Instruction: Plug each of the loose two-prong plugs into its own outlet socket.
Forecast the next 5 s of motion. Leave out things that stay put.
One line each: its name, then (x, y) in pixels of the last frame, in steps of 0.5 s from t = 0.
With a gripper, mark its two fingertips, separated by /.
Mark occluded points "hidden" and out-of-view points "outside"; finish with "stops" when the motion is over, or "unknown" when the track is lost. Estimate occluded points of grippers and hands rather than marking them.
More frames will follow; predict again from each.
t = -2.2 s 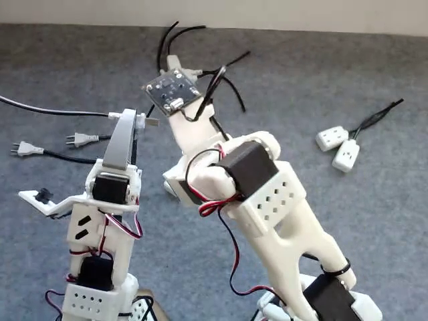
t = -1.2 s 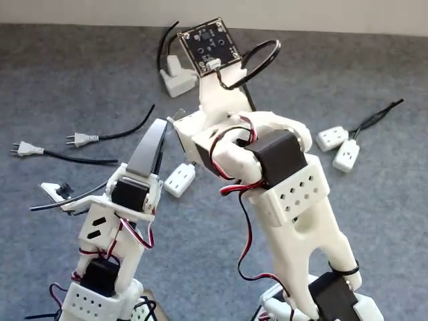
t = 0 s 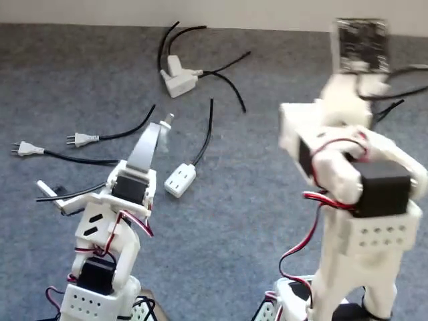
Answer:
white two-prong plug with black cord: (163, 130) (164, 148) (159, 147) hidden (177, 167) (175, 169) (172, 171) hidden hidden hidden (156, 193)
white outlet socket with black cord: (180, 180) (180, 180) (180, 180) (180, 180) (180, 180) (180, 180) (180, 180) (179, 181) (179, 182) (176, 184) (174, 186)
left gripper: (165, 128)/(158, 131) (167, 145)/(154, 147) (166, 145)/(153, 146) (177, 150)/(164, 147) (183, 163)/(171, 157) (180, 172)/(169, 165) (176, 177)/(165, 170) (174, 182)/(162, 175) (171, 187)/(160, 180) (167, 191)/(155, 184) (163, 195)/(150, 189)
right gripper: (310, 142)/(330, 142) (330, 182)/(347, 185) (328, 207)/(345, 210) (324, 219)/(340, 222) (322, 228)/(338, 233) (323, 232)/(339, 237) stops

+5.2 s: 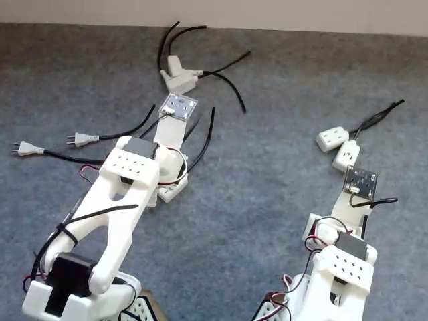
white two-prong plug with black cord: (156, 193) (159, 199) (162, 205) (165, 210) (165, 210) (165, 210) (165, 210) (165, 209) (165, 208) (165, 207) (161, 211)
left gripper: (161, 197)/(148, 191) (164, 203)/(152, 196) (166, 209)/(155, 201) (168, 214)/(157, 205) (167, 214)/(153, 203) (167, 217)/(150, 204) (169, 221)/(150, 206) (169, 225)/(151, 211) (169, 223)/(153, 211) (170, 217)/(154, 205) (165, 220)/(151, 208)

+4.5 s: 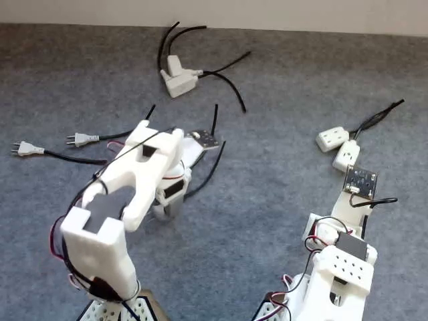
white two-prong plug with black cord: (165, 207) (161, 211) (158, 219) (158, 219) hidden (193, 136) (177, 135) (180, 138) (184, 139) (190, 143) (196, 145)
left gripper: (170, 217)/(154, 205) (165, 220)/(151, 208) (163, 228)/(151, 215) (162, 227)/(151, 215) (182, 188)/(170, 179) (199, 143)/(182, 140) (185, 129)/(169, 131) (186, 131)/(174, 137) (189, 132)/(181, 141) (196, 135)/(187, 143) (201, 139)/(192, 145)
right gripper: (322, 233)/(338, 238) (322, 233)/(338, 238) (322, 233)/(338, 238) (322, 233)/(338, 238) (322, 233)/(338, 238) (311, 233)/(327, 236) (263, 216)/(278, 213) (239, 201)/(256, 196) (227, 184)/(244, 178) (213, 171)/(229, 163) (207, 167)/(222, 156)

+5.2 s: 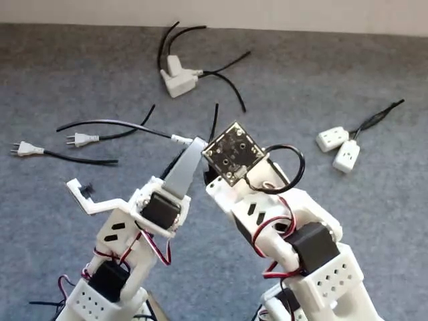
white two-prong plug with black cord: (196, 145) (201, 148) (209, 152) (219, 158) (211, 156) (194, 155) (177, 154) (167, 160) (170, 175) (168, 178) (171, 179)
left gripper: (201, 139)/(192, 145) (206, 144)/(195, 148) (214, 151)/(202, 152) (225, 159)/(215, 159) (217, 157)/(205, 156) (200, 157)/(188, 155) (183, 158)/(171, 154) (173, 165)/(160, 159) (174, 180)/(163, 172) (171, 185)/(161, 174) (172, 185)/(163, 175)
right gripper: (207, 165)/(223, 155) (212, 157)/(226, 147) (222, 142)/(236, 134) (261, 109)/(277, 106) (301, 101)/(316, 100) (312, 142)/(327, 143) (322, 183)/(338, 186) (331, 216)/(346, 221) stops

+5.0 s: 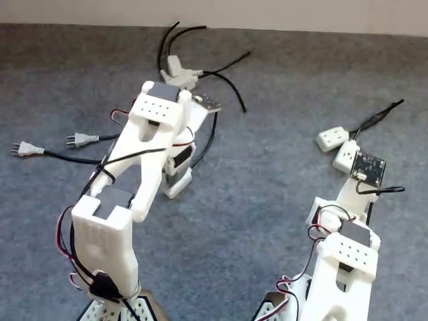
white two-prong plug with black cord: (171, 179) (171, 178) (171, 180) (171, 181) (170, 181) (169, 180) hidden hidden (158, 100) stops
white outlet socket with black cord: (176, 182) (176, 182) (176, 182) (176, 182) (175, 181) (175, 180) hidden hidden (160, 104) stops
left gripper: (172, 185)/(163, 175) (172, 183)/(163, 173) (173, 186)/(163, 175) (174, 189)/(163, 176) (177, 191)/(161, 176) (176, 164)/(156, 152) (163, 95)/(145, 88) (163, 92)/(143, 86) (131, 80)/(105, 77) (71, 76)/(42, 78) (62, 97)/(32, 99)
right gripper: (330, 216)/(346, 221) (330, 216)/(346, 221) (330, 216)/(346, 221) (330, 216)/(346, 221) (330, 216)/(346, 221) (330, 216)/(346, 221) (330, 216)/(346, 221) (330, 216)/(346, 221) (330, 216)/(346, 221) (346, 205)/(361, 212) (366, 172)/(380, 181)

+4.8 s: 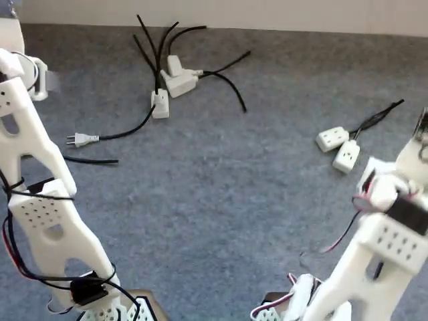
white outlet socket with black cord: (346, 156) (346, 156) (340, 160) (330, 166) (300, 175) (245, 187) (236, 200) stops
left gripper: (58, 88)/(28, 91) (68, 109)/(36, 110) (70, 113)/(39, 113) (71, 113)/(39, 113) (71, 113)/(39, 113) (65, 115)/(33, 116) (54, 121)/(24, 125) (48, 129)/(19, 134) (45, 129)/(17, 134) stops
right gripper: (369, 189)/(384, 198) (359, 150)/(373, 159) (343, 150)/(357, 158) (338, 152)/(348, 159) (308, 161)/(319, 168) (252, 173)/(263, 178) (237, 189)/(250, 197) (229, 202)/(245, 213) (225, 199)/(245, 211) (226, 206)/(247, 211) (236, 214)/(253, 213)

